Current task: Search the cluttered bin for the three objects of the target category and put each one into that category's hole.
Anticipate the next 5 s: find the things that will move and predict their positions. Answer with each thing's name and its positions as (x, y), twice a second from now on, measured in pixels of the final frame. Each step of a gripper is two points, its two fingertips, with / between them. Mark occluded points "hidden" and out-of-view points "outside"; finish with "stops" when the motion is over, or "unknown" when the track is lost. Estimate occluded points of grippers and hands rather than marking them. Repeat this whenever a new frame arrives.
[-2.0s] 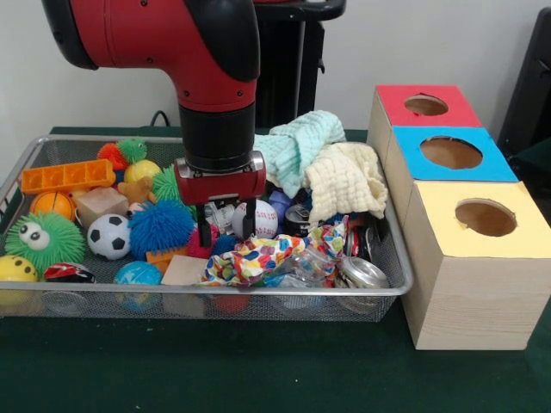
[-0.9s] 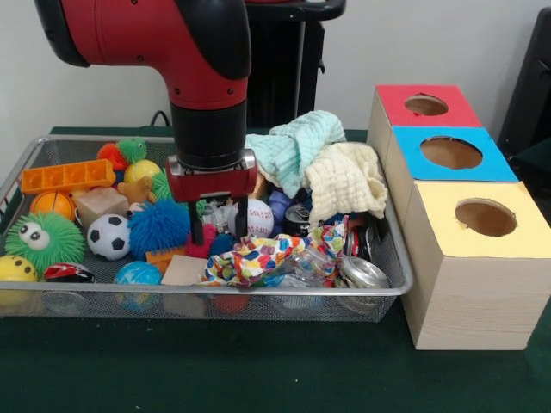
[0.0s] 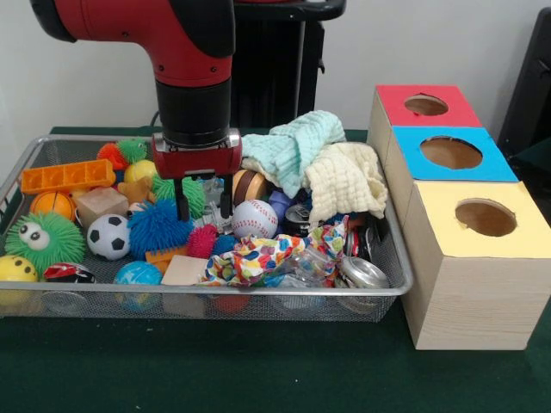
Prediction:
gripper: (218, 218)/(186, 222) (217, 218)/(186, 222) (222, 221)/(192, 225) (222, 224)/(192, 228) (222, 225)/(192, 229) (221, 235)/(191, 239) (219, 240)/(189, 244) (201, 249)/(201, 249) (208, 238)/(208, 238) (207, 193)/(207, 193) (201, 174)/(201, 174)

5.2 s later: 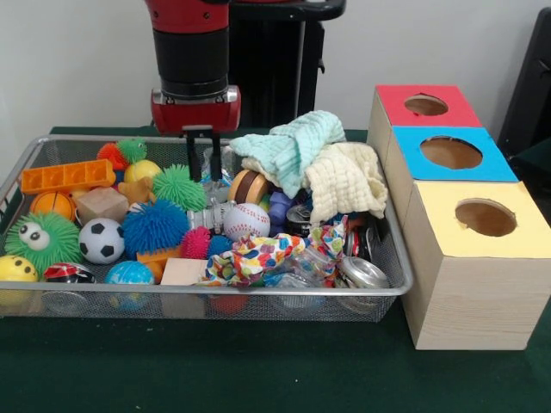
gripper: (209, 181)/(197, 182) (226, 187)/(195, 190) (227, 191)/(196, 194) (221, 207)/(190, 209) (211, 221)/(179, 224) (208, 229)/(177, 231) (207, 229)/(175, 231) (204, 240)/(172, 243) (199, 254)/(168, 257) (205, 258)/(174, 260) (203, 260)/(185, 262)

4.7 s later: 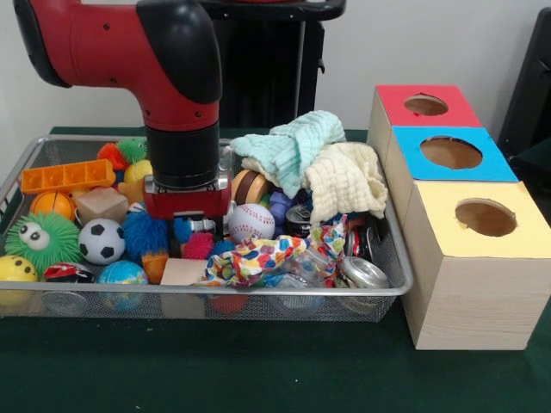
multicolored spiky caterpillar toy: (219, 254) (216, 252) (216, 248) (220, 214) (238, 179) (257, 177) (277, 175) (276, 169) (268, 133) (246, 107) (246, 105)
gripper: (209, 259)/(178, 262) (192, 261)/(192, 261) (194, 251)/(194, 251) (203, 197)/(203, 197) (217, 165)/(217, 165) (237, 161)/(237, 161) (256, 157)/(256, 157) (256, 150)/(256, 150) (246, 113)/(246, 113) (225, 85)/(225, 85) (225, 84)/(225, 84)

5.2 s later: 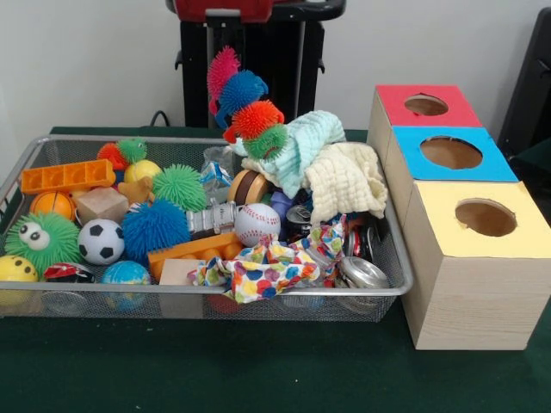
multicolored spiky caterpillar toy: (245, 104) (247, 123) (242, 144) (247, 150) (257, 152) (249, 136) (210, 118) (193, 125) (195, 132) (198, 130) (200, 126)
gripper: (225, 84)/(225, 84) (227, 105)/(227, 105) (221, 126)/(221, 126) (229, 130)/(229, 130) (240, 132)/(240, 132) (233, 117)/(233, 117) (195, 95)/(195, 95) (176, 104)/(176, 104) (180, 114)/(180, 114) (179, 109)/(179, 109) (181, 108)/(181, 108)

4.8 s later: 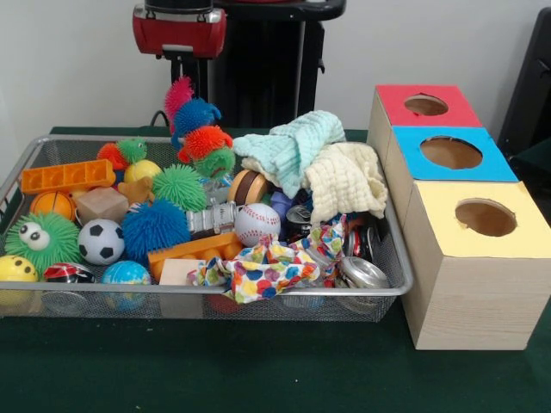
multicolored spiky caterpillar toy: (199, 128) (202, 124) (201, 122) (199, 124) (211, 146) (218, 149) (196, 172) stops
gripper: (181, 108)/(181, 108) (183, 106)/(183, 106) (185, 102)/(185, 102) (180, 105)/(180, 105) (194, 128)/(194, 128) (200, 132)/(200, 132) (211, 137)/(181, 137) (198, 141)/(168, 140) (171, 147)/(143, 146) (176, 150)/(148, 150) (192, 153)/(164, 154)

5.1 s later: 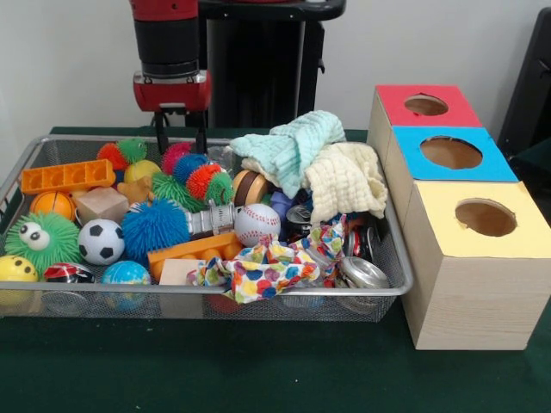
gripper: (193, 154)/(165, 154) (198, 157)/(171, 159) (198, 158)/(172, 160) (202, 158)/(176, 160) (208, 158)/(180, 160) (209, 147)/(181, 150) (204, 133)/(176, 135) (202, 132)/(174, 133) stops

